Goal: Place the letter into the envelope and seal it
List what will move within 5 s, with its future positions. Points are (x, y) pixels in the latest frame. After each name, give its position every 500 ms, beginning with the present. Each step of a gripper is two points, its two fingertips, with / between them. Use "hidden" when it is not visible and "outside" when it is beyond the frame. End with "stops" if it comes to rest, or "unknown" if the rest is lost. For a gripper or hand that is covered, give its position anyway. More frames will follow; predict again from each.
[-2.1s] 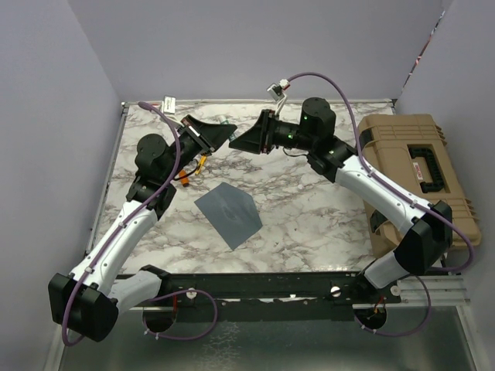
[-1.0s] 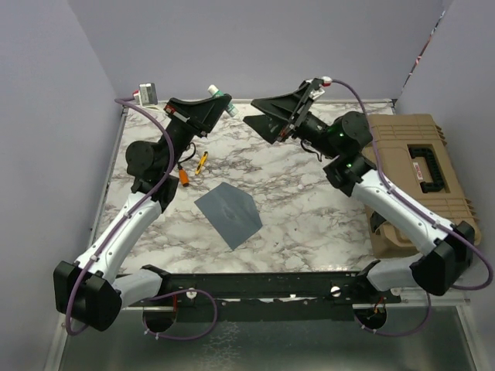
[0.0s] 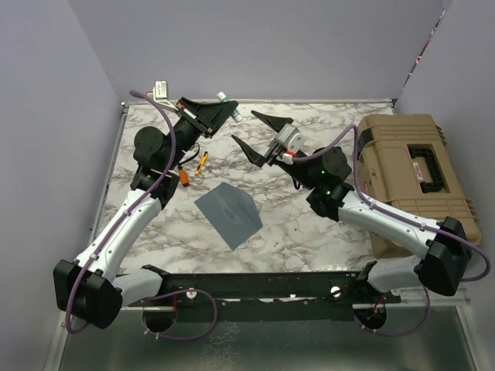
green and white glue stick: (230, 107) (228, 109) (228, 109) (227, 109) (225, 115) (219, 119) (214, 117) (221, 108) (226, 114) (226, 115) (223, 116)
robot's left gripper: (235, 102)/(235, 102) (233, 103)/(233, 103) (233, 103)/(233, 103) (232, 104)/(232, 103) (231, 107)/(231, 107) (235, 126)/(235, 126) (216, 111)/(216, 112) (226, 103)/(225, 103) (231, 110)/(231, 110) stops
robot's right gripper: (233, 133)/(252, 110) (232, 122)/(248, 105) (228, 118)/(241, 104) (231, 116)/(235, 112) (233, 120)/(235, 119) (239, 141)/(239, 142) (255, 116)/(260, 112) (235, 139)/(246, 115) (235, 130)/(242, 116) (232, 129)/(239, 113) (231, 128)/(236, 118)

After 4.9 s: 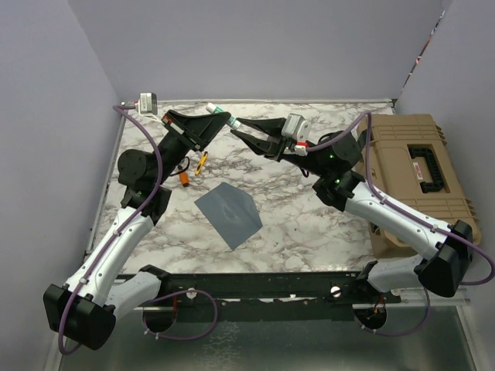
green and white glue stick: (224, 116) (221, 116) (215, 118) (214, 119) (221, 116) (225, 114) (225, 114) (226, 114) (227, 114) (233, 111) (253, 104)
robot's left gripper: (229, 112)/(229, 112) (226, 113)/(226, 113) (222, 116)/(222, 117) (219, 115)/(220, 116) (230, 111)/(230, 110) (231, 110)/(231, 109) (232, 112)/(232, 111) (232, 112)/(231, 111) (234, 113)/(233, 112) (234, 114)/(232, 109) (240, 120)/(238, 109)
robot's right gripper: (232, 128)/(236, 118) (232, 125)/(233, 123) (229, 126)/(228, 126) (240, 123)/(235, 121) (232, 136)/(247, 109) (227, 127)/(236, 112) (228, 124)/(236, 110) (232, 118)/(233, 115) (226, 126)/(237, 109) (231, 115)/(235, 110) (266, 101)/(269, 97)

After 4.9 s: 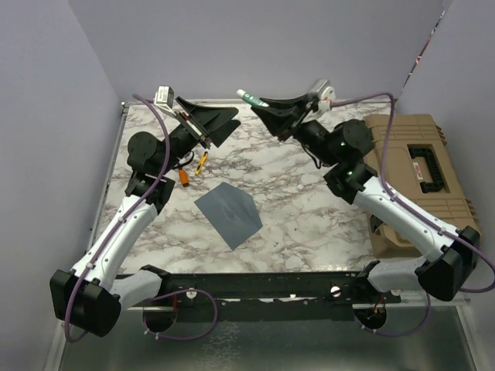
green and white glue stick: (253, 100) (253, 122) (248, 129) (247, 130) (246, 131) (246, 131) (247, 130) (260, 133) hidden hidden hidden
robot's left gripper: (238, 119)/(236, 108) (240, 124)/(238, 113) (243, 127)/(242, 122) (243, 126)/(242, 125) (240, 130)/(239, 128) (240, 130)/(239, 128) (243, 139)/(236, 126) (222, 184)/(228, 177) (214, 204)/(214, 204) (216, 202)/(216, 202) (217, 201)/(217, 201)
robot's right gripper: (255, 102)/(259, 99) (260, 124)/(261, 120) (252, 129)/(253, 126) (251, 130)/(252, 122) (242, 148)/(242, 126) (238, 136)/(239, 128) (239, 126)/(241, 120) (246, 155)/(250, 153) (235, 205)/(239, 202) (228, 209)/(232, 205) (230, 213)/(233, 209)

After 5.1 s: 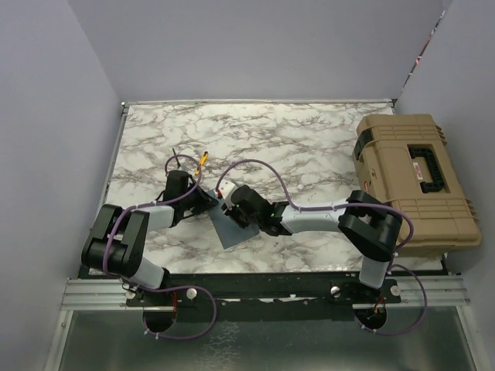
robot's left gripper: (217, 201)/(217, 201) (217, 201)/(217, 201) (218, 201)/(218, 201) (218, 200)/(218, 200) (218, 200)/(218, 200) (218, 200)/(218, 200) (219, 199)/(219, 199) (219, 199)/(219, 199) (219, 198)/(221, 196) (212, 191)/(222, 183) (206, 198)/(222, 188)
robot's right gripper: (232, 215)/(234, 211) (227, 209)/(230, 206) (230, 213)/(233, 209) (228, 206)/(231, 202) (233, 219)/(236, 215) (229, 208)/(232, 205) (232, 219)/(236, 216) (230, 207)/(234, 204) (242, 195)/(246, 193) (280, 195)/(284, 197) (287, 189)/(289, 192)

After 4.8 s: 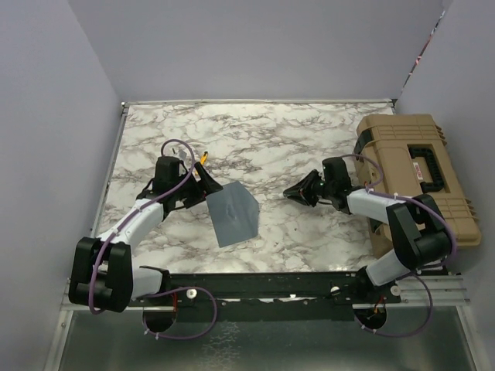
robot's left gripper: (207, 197)/(222, 187) (205, 199)/(221, 188) (205, 201)/(221, 191) (211, 196)/(217, 192) (216, 202)/(216, 202) (216, 206)/(216, 206) (216, 206)/(216, 206) (216, 206)/(216, 206) (217, 206)/(217, 206) (224, 182)/(224, 182) (230, 185)/(230, 185)
robot's right gripper: (286, 192)/(289, 195) (287, 190)/(289, 194) (289, 193)/(294, 205) (293, 195)/(299, 205) (269, 190)/(271, 191) (258, 191)/(259, 191) (246, 198)/(247, 199) (238, 201)/(240, 202) (233, 204)/(236, 204) (230, 205)/(236, 202) (239, 203)/(244, 197)

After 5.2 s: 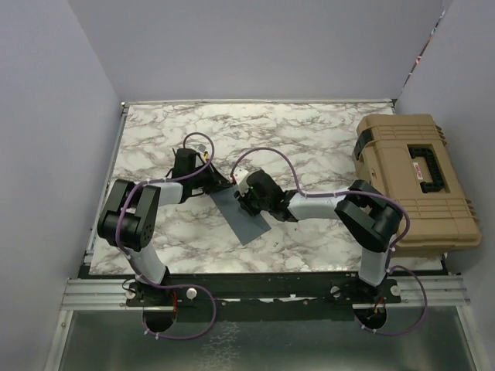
robot's left gripper: (233, 184)/(233, 184) (240, 191)/(240, 191) stops
robot's right gripper: (243, 204)/(247, 200) (245, 206)/(248, 202) (236, 192)/(237, 191) (242, 199)/(242, 199) (242, 205)/(243, 204) (243, 208)/(245, 207) (243, 215)/(247, 212) (243, 216)/(248, 213) (242, 205)/(248, 202) (239, 207)/(243, 205) (237, 210)/(243, 205)

